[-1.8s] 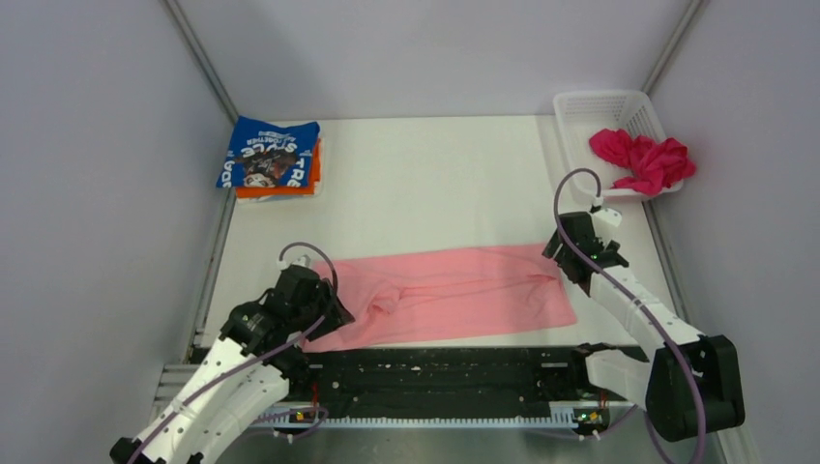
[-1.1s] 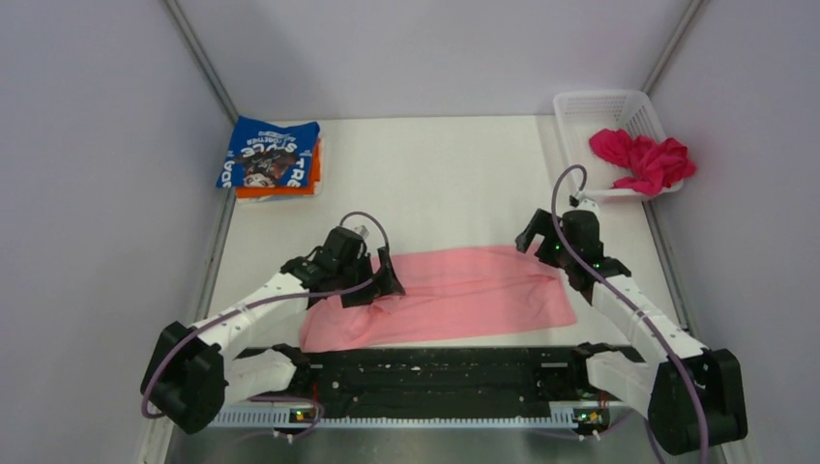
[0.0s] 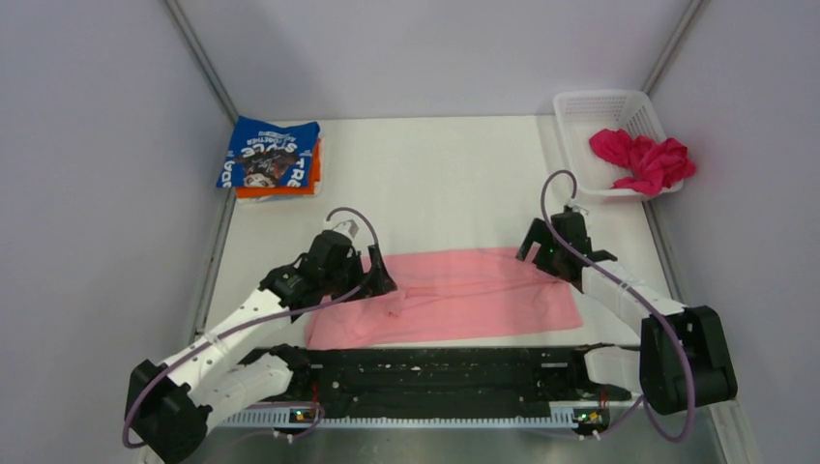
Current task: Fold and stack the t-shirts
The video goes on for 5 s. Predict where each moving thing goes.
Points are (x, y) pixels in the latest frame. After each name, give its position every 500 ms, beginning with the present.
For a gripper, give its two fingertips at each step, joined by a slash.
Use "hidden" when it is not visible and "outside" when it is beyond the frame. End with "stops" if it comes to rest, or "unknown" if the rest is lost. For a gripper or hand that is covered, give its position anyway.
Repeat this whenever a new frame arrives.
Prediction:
light pink t-shirt: (443, 297) (439, 288) (443, 237) (446, 227) (446, 227) (446, 227) (446, 227) (446, 227) (447, 229) (447, 238) (446, 224)
robot's left gripper: (363, 294)/(395, 287) (355, 283)/(384, 265) (412, 164)/(432, 145) (438, 145)/(448, 123) (433, 135)/(454, 117) (396, 229)/(428, 222) (393, 323)/(417, 320) (407, 327)/(417, 326) (407, 328)/(407, 328) (404, 337)/(404, 337) (416, 288)/(416, 288)
robot's right gripper: (519, 253)/(552, 267) (502, 258)/(533, 269) (456, 291)/(486, 291) (437, 333)/(460, 321) (447, 304)/(475, 294) (474, 310)/(502, 309) (477, 319)/(496, 319) (479, 321)/(491, 321) (490, 326)/(491, 326) (486, 337)/(486, 337) (472, 293)/(472, 293)

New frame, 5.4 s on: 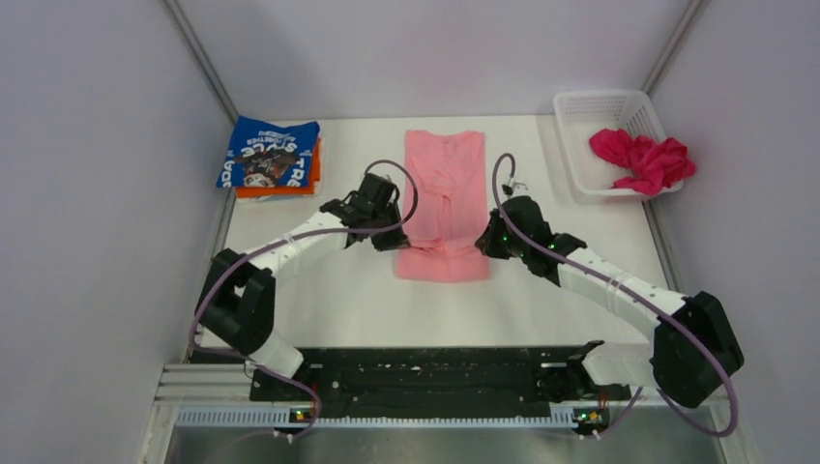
light pink t-shirt: (445, 206) (445, 200) (445, 198) (445, 197) (445, 197) (445, 197) (441, 208) (437, 236) (432, 248) (429, 247) (430, 240)
robot's left gripper: (409, 245)/(409, 245) (410, 215)/(410, 215) (398, 205)/(420, 197) (385, 219)/(415, 208) (389, 256)/(409, 246) (401, 257)/(406, 255) (406, 259)/(406, 259) (385, 286)/(385, 286) (380, 257)/(380, 257) (385, 213)/(385, 213) (390, 193)/(390, 193)
robot's right gripper: (478, 242)/(479, 242) (483, 215)/(483, 215) (477, 200)/(484, 203) (480, 206)/(508, 215) (478, 250)/(502, 259) (481, 258)/(492, 262) (481, 264)/(482, 264) (471, 302)/(471, 302) (468, 291)/(469, 291) (479, 244)/(479, 244) (480, 225)/(481, 225)

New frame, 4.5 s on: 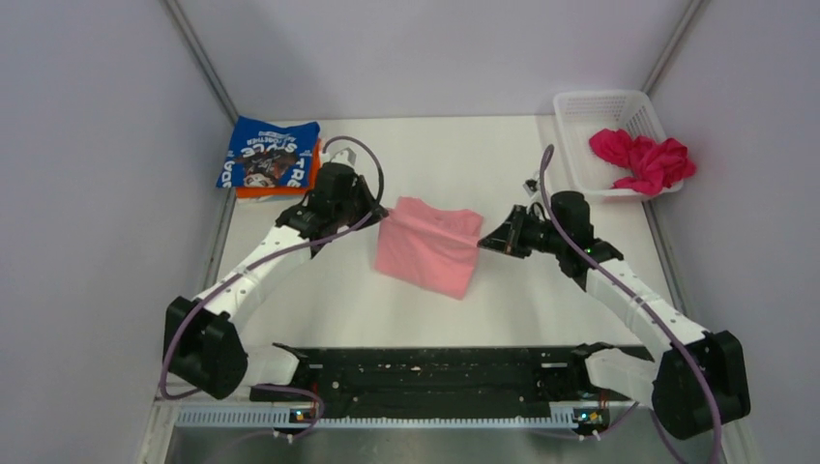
light pink t-shirt: (429, 247) (430, 240) (430, 236) (429, 234) (430, 230) (432, 227) (432, 227) (432, 227) (431, 228) (392, 202) (341, 165)
robot's left gripper: (385, 212)/(385, 212) (391, 193)/(391, 193) (401, 189)/(401, 189) (394, 190)/(394, 190) (392, 189)/(392, 189) (371, 189)/(399, 176) (378, 214)/(406, 206) (389, 213)/(410, 208) (405, 213)/(405, 213) (361, 177)/(361, 177) (326, 140)/(326, 140)
robot's right gripper: (479, 242)/(480, 242) (481, 225)/(481, 225) (485, 222)/(485, 222) (482, 215)/(483, 216) (481, 206)/(481, 206) (474, 183)/(497, 192) (499, 204)/(527, 213) (517, 212)/(548, 224) (525, 220)/(556, 233) (528, 219)/(560, 233) (536, 216)/(569, 231)

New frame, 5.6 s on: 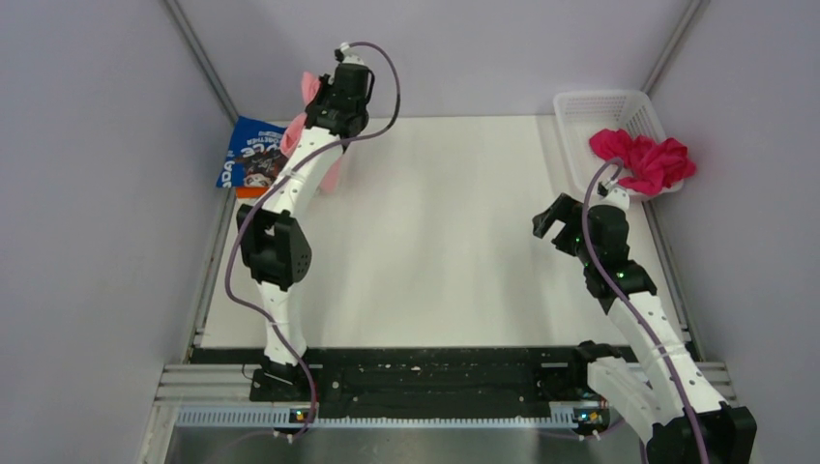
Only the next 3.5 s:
light pink t-shirt: (314, 136) (293, 135) (277, 148) (270, 153) stops
robot's left gripper: (308, 111)/(308, 111) (278, 105)/(278, 105) (252, 123)/(252, 123) (238, 134)/(238, 134) (217, 140)/(250, 135) (232, 135)/(266, 121) (333, 197)/(366, 188) (339, 227)/(371, 218)
robot's right gripper: (537, 217)/(570, 232) (538, 218)/(572, 233) (537, 220)/(571, 236) (538, 222)/(572, 238) (538, 224)/(571, 239) (539, 222)/(572, 237) (535, 237)/(567, 253) (534, 249)/(565, 264)

